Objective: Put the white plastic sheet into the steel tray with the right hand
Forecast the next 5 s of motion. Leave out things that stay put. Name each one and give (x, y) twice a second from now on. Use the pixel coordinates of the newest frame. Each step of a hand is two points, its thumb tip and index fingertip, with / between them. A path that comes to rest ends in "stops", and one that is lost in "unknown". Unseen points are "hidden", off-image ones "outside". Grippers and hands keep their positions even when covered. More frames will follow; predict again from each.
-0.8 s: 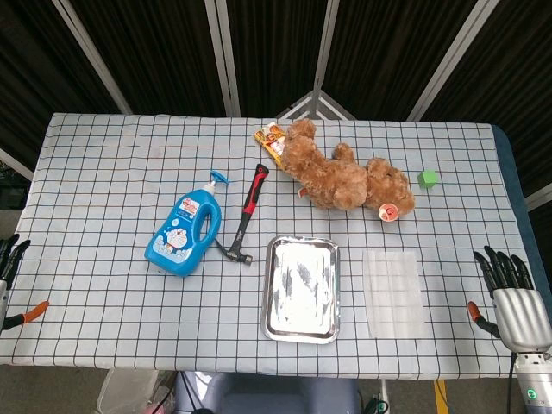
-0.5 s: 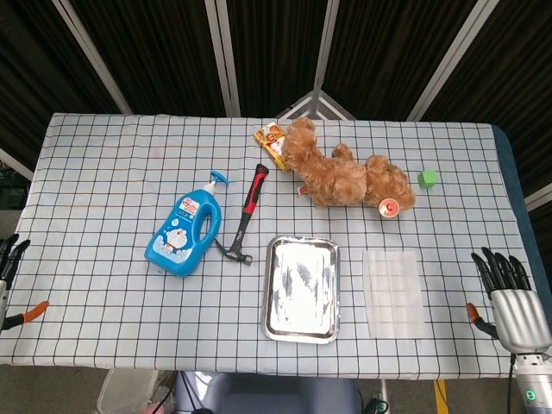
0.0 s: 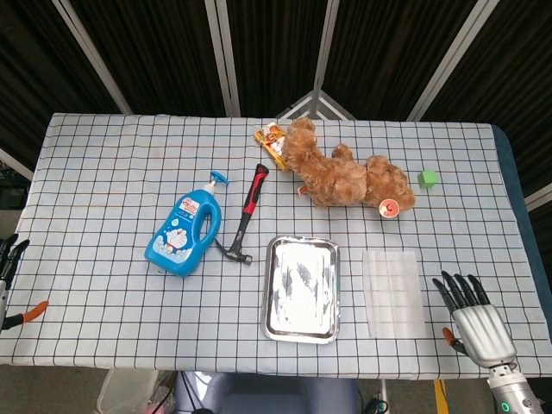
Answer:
white plastic sheet: (394, 294) (394, 294) (394, 294) (394, 294) (390, 288) (384, 285) (361, 280) (314, 277) (304, 287) stops
right robot hand: (444, 329)/(433, 279) (435, 341)/(421, 292) (428, 348)/(412, 301) (425, 340)/(410, 295) (413, 332)/(407, 309) (405, 327)/(404, 320) (384, 315)/(385, 311) (340, 305)/(342, 302) (334, 316)/(336, 312) (333, 324)/(333, 321) (329, 326)/(323, 313)

